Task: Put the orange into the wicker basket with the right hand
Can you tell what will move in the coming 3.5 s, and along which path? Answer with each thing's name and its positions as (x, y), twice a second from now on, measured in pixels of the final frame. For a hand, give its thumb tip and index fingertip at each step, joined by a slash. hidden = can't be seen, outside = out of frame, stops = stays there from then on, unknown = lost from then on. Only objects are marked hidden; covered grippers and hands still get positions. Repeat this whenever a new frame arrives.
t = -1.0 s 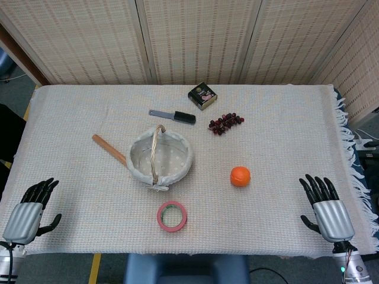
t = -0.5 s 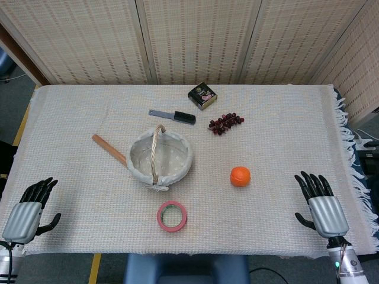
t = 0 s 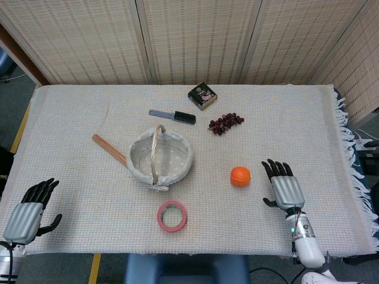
orange: (240, 176) (240, 176) (236, 177) (209, 163) (185, 161) (170, 159) (157, 156) (149, 160)
right robot hand: (264, 199)/(262, 162) (234, 190)/(234, 156) (227, 186)/(228, 155) (199, 171)/(200, 142) (175, 169)/(174, 144) (167, 168)/(166, 139) (202, 174)/(198, 137) (248, 189)/(241, 152)

